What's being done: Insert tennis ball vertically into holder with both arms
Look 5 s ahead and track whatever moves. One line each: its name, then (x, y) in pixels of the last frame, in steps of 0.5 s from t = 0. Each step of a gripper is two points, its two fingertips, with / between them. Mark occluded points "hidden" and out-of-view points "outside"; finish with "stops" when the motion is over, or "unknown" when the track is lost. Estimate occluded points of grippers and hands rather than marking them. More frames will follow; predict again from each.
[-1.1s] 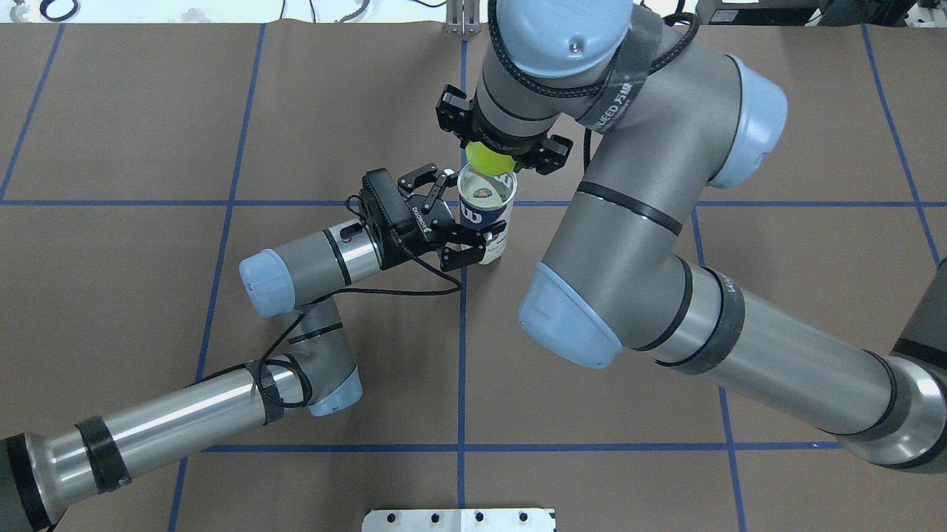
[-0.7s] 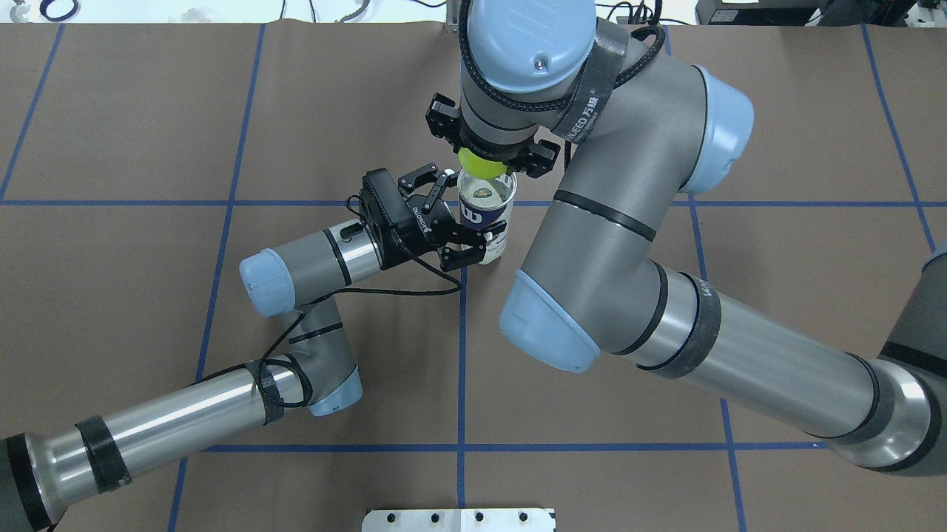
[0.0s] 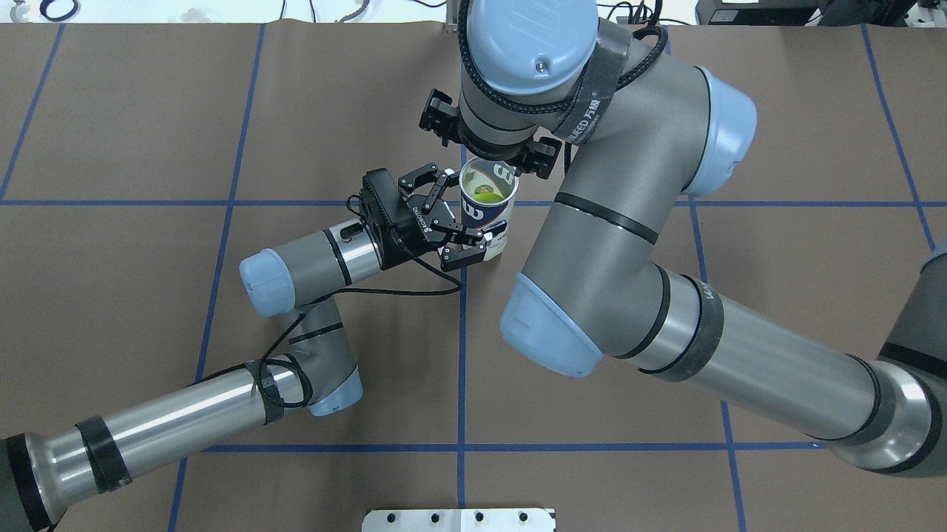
robot's left gripper: (473, 175)/(503, 223) (474, 175)/(504, 222) (475, 173)/(505, 221) (481, 166)/(512, 215) (484, 142)/(517, 192) (441, 96)/(475, 144) (359, 43)/(389, 92) outside outside outside outside
robot's right gripper: (451, 140)/(517, 167) (452, 139)/(518, 165) (507, 109)/(574, 130) (616, 78)/(684, 88) (710, 52)/(778, 54) (841, 48)/(908, 43) outside outside outside stops

